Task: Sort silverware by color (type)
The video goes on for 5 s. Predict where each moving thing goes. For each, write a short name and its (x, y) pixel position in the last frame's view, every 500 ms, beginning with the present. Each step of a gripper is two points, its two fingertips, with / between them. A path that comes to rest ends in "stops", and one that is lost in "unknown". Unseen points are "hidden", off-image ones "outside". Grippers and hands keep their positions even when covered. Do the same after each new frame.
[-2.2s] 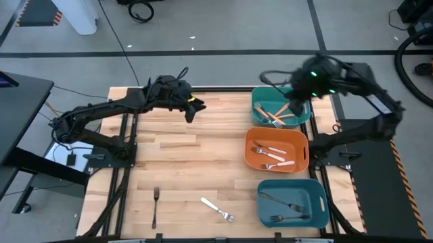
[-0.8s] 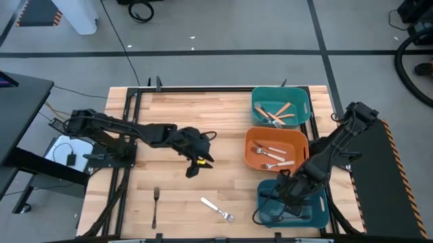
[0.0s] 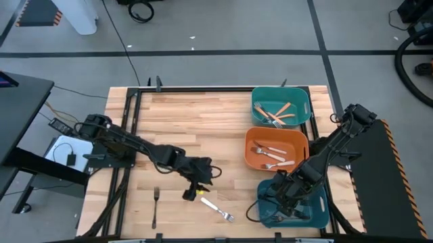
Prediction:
white-handled fork: (217, 210) (217, 210) (217, 210) (215, 202) (215, 191) (221, 175) (224, 176) (226, 174) (232, 159) (239, 144) (251, 148)
robot's left gripper: (212, 185)/(210, 191) (216, 192)/(213, 198) (212, 199)/(209, 205) (209, 198)/(208, 200) (213, 187)/(213, 188) (219, 170)/(219, 171) (221, 170)/(220, 175) (219, 172)/(218, 178) (218, 172)/(218, 174) (233, 141)/(234, 144) (242, 129)/(242, 129)
robot's right gripper: (290, 205)/(292, 202) (278, 195)/(280, 192) (277, 194)/(279, 190) (277, 194)/(279, 191) (271, 190)/(273, 187) (254, 181)/(255, 177) (247, 174)/(249, 171) (250, 172)/(252, 169) (250, 170)/(252, 166) (249, 138)/(250, 135) (252, 122)/(254, 118)

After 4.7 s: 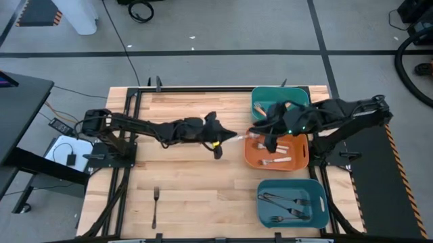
white-handled fork: (242, 138) (258, 155) (260, 159) stops
dark metal fork: (156, 207) (156, 207) (156, 207) (156, 207) (156, 207) hidden hidden hidden hidden hidden (227, 141)
robot's left gripper: (236, 134)/(236, 134) (242, 127)/(242, 127) (225, 115)/(226, 119) (177, 165)/(180, 167) (154, 197)/(157, 198) (154, 203)/(158, 204) (154, 204)/(158, 205) (157, 203)/(158, 203) (171, 194)/(171, 194) (215, 152)/(215, 152) (227, 138)/(227, 138)
robot's right gripper: (252, 130)/(253, 126) (253, 119)/(254, 115) (252, 115)/(254, 111) (253, 111)/(254, 107) (253, 110)/(254, 106) (252, 112)/(254, 109) (251, 118)/(253, 115) (251, 120)/(253, 117) (250, 127)/(251, 124) (240, 148)/(241, 144) (230, 137)/(232, 132)

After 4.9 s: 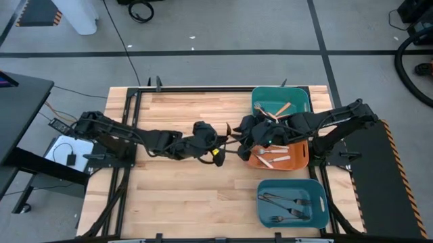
dark metal fork: (227, 140) (226, 142) (225, 144) (270, 175) (288, 190) stops
robot's left gripper: (227, 138)/(228, 138) (227, 138)/(227, 138) (227, 138)/(228, 139) (213, 141)/(216, 146) (210, 138)/(213, 142) (205, 129)/(208, 133) (179, 117)/(182, 122) (176, 139)/(176, 144) (175, 145)/(175, 148) stops
robot's right gripper: (231, 135)/(234, 131) (227, 132)/(229, 127) (227, 133)/(228, 133) (263, 168)/(263, 168) (289, 188)/(288, 186) (279, 177)/(279, 173) (282, 140)/(283, 136) (279, 145)/(278, 142) (275, 153)/(275, 151) (273, 159)/(273, 159) (274, 164)/(274, 162)

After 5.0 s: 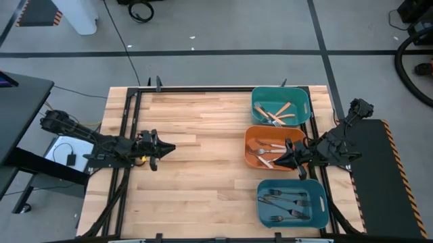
robot's left gripper: (176, 146)/(176, 148) (171, 138)/(171, 139) (166, 122)/(166, 124) (156, 111)/(156, 112) stops
robot's right gripper: (274, 164)/(274, 162) (275, 156)/(274, 155) (271, 131)/(271, 130) (272, 125)/(272, 124) stops

